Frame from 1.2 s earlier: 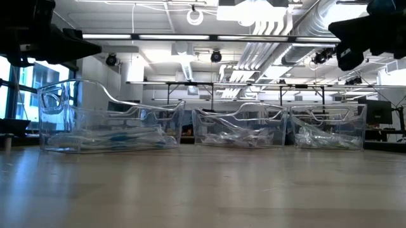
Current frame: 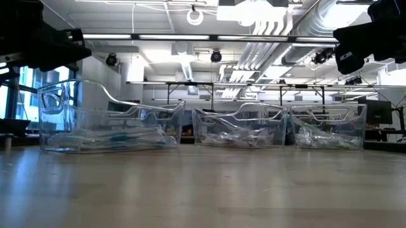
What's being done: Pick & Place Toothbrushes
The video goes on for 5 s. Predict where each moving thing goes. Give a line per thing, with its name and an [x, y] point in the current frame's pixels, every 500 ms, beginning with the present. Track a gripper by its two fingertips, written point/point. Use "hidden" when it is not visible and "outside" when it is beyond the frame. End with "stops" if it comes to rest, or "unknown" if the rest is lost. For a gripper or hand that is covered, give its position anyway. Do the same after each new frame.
robot's right gripper: [335, 35]/[335, 35] [333, 47]/[333, 47] stops

